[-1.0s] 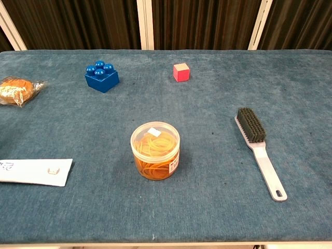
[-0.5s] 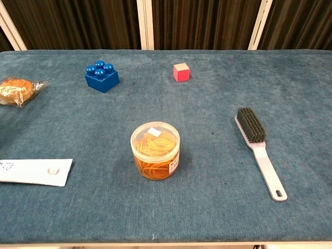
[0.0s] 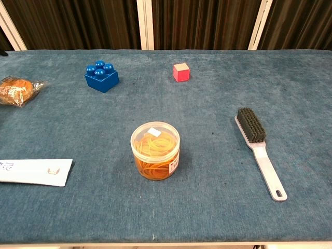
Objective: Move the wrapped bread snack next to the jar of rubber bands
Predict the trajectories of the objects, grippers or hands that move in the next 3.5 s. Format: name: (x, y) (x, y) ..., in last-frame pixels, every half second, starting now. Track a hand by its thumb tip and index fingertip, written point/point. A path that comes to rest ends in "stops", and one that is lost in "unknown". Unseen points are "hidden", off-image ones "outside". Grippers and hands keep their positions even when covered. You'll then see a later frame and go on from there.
wrapped bread snack: (18, 91) (16, 92) (28, 69) (117, 72) (156, 100) (155, 111) stops
robot hand: outside (5, 102)/(13, 79) (20, 79)/(25, 56) (106, 80)/(112, 55) (142, 108)/(155, 81) (133, 118)/(156, 80) (117, 108)/(145, 65) outside

